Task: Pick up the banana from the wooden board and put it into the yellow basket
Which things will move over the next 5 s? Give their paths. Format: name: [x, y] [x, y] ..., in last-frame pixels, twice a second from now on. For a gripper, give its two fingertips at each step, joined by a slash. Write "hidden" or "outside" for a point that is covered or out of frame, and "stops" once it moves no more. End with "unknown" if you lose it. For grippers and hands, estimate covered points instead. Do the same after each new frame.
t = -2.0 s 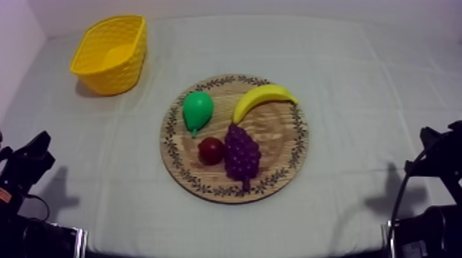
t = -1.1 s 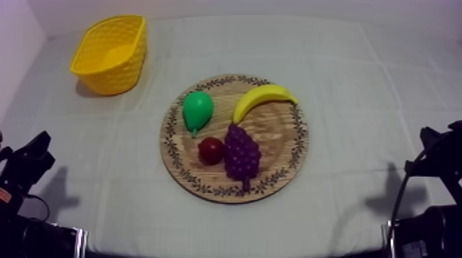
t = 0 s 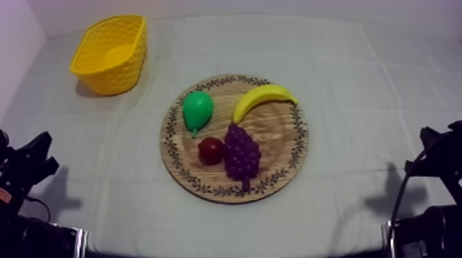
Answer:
robot's left gripper: [49, 137]/[50, 137] [46, 125]/[47, 125] [48, 41]/[48, 41] outside [206, 36]/[207, 37] [221, 64]/[223, 66] [203, 67]/[235, 93] [220, 71]/[250, 97] [236, 73]/[261, 98] [241, 83]/[261, 107] [250, 90]/[263, 104]

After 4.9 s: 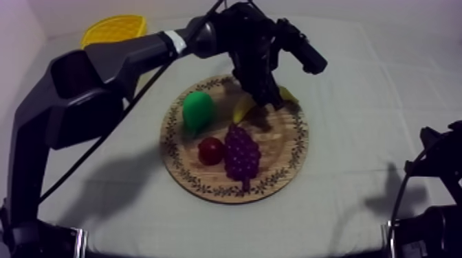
yellow banana: [263, 98] [230, 81] [172, 52] [114, 22] [105, 38] [104, 47] [107, 56] [110, 62] stops
robot's left gripper: [248, 88]/[263, 105] [251, 85]/[262, 97] [200, 27]/[214, 36] [113, 17]/[127, 22] [102, 36]/[115, 39] [105, 43]/[119, 46] [104, 41]/[118, 44] [101, 39]/[101, 39] [57, 78]/[57, 78] [43, 138]/[43, 138] [43, 138]/[43, 138]

